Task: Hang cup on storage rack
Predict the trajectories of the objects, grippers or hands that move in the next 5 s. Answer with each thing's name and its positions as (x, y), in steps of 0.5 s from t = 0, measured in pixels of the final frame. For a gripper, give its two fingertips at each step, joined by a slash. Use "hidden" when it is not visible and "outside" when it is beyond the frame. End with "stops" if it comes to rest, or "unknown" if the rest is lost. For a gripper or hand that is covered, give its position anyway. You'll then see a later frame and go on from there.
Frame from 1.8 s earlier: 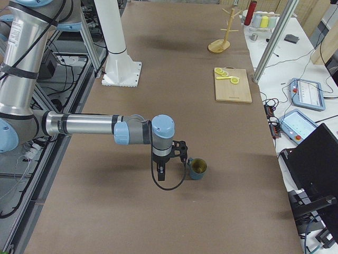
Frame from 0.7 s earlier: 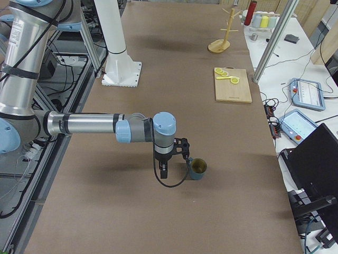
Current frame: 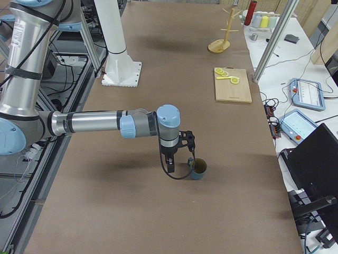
robot's right gripper: (168, 154)/(170, 171) (176, 148)/(180, 165) (178, 147)/(183, 163) (178, 146)/(183, 162) (178, 149)/(182, 165) (186, 154)/(191, 171) (196, 161)/(200, 178) (200, 161)/(204, 177) (202, 161)/(204, 176) (200, 166)/(202, 180) (200, 173)/(200, 175)

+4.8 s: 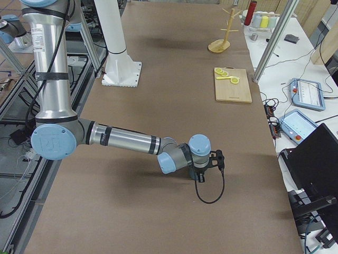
blue cup with yellow interior: (198, 169) (199, 166) (200, 163) (203, 155) (206, 145) (209, 136) (209, 122) (208, 107) (207, 92) (203, 83) (199, 77)
robot's right gripper: (200, 170)/(201, 179) (200, 173)/(201, 174) (203, 167)/(203, 168) (207, 158)/(207, 158) (208, 149)/(208, 150) (210, 140)/(210, 140) (212, 128)/(212, 128) (210, 113)/(210, 113) (205, 94)/(205, 95) (201, 84)/(200, 84) (196, 78)/(195, 78)

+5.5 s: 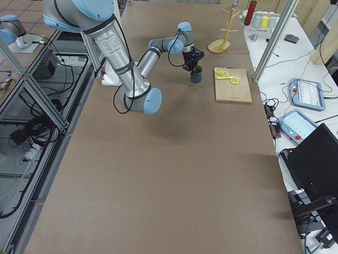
blue cup with yellow interior: (196, 74) (192, 72) (188, 70) (185, 68) (185, 68) (185, 68) hidden hidden hidden hidden (185, 68)
robot's left gripper: outside outside outside outside outside outside outside outside/(190, 1) (197, 1)/(191, 4) (199, 5)/(193, 8) (202, 10)/(195, 13)
robot's right gripper: (193, 75)/(192, 75) (189, 68)/(188, 69) (183, 67)/(182, 67) (183, 66)/(181, 67) (190, 60)/(181, 64) (197, 60)/(189, 67) (206, 73)/(201, 81) (211, 93)/(210, 103) (211, 116)/(212, 129) (199, 145)/(202, 161) (179, 165)/(181, 184)

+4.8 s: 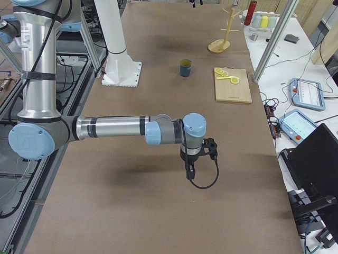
robot's left gripper: (201, 7)/(194, 9) (201, 15)/(195, 18) (205, 20)/(198, 23) (202, 32)/(195, 36) (194, 44)/(188, 47) (191, 54)/(185, 58) (191, 60)/(186, 64) (191, 63)/(186, 66) (191, 65)/(187, 67) stops
robot's right gripper: (186, 159)/(189, 177) (175, 168)/(177, 187) (175, 167)/(176, 186) (176, 166)/(177, 185) (177, 165)/(178, 184) stops

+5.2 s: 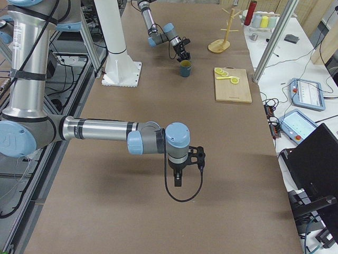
blue cup with yellow interior: (185, 68) (185, 68) (185, 68) (186, 67) (189, 64) (192, 60) (196, 56) (202, 50) (208, 44) (215, 37) (224, 30)
robot's left gripper: (190, 67)/(188, 68) (190, 67)/(188, 68) (190, 67)/(189, 68) (190, 67)/(190, 68) (193, 65)/(193, 65) (194, 64)/(194, 64) (194, 62)/(194, 62) (197, 57)/(197, 57) (204, 51)/(204, 50) (207, 49)/(208, 48) (220, 39)/(220, 39)

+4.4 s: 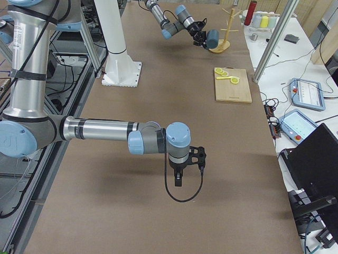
blue cup with yellow interior: (212, 39) (222, 32) (232, 25) (236, 21) (237, 20) (236, 19) (234, 19) (233, 20) stops
robot's left gripper: (206, 49)/(207, 49) (216, 42)/(216, 42) (229, 33)/(229, 33) (232, 32)/(232, 31) (232, 30)/(233, 29) (231, 28)/(232, 28) (229, 29)/(229, 28) (227, 29)/(228, 29) (227, 30)/(227, 30) (227, 31)/(227, 30) (223, 35)/(228, 29)
robot's right gripper: (179, 164)/(179, 183) (179, 164)/(179, 182) (179, 162)/(179, 181) (180, 162)/(180, 180) (181, 161)/(181, 180) (181, 161)/(181, 179) (182, 159)/(182, 178) stops

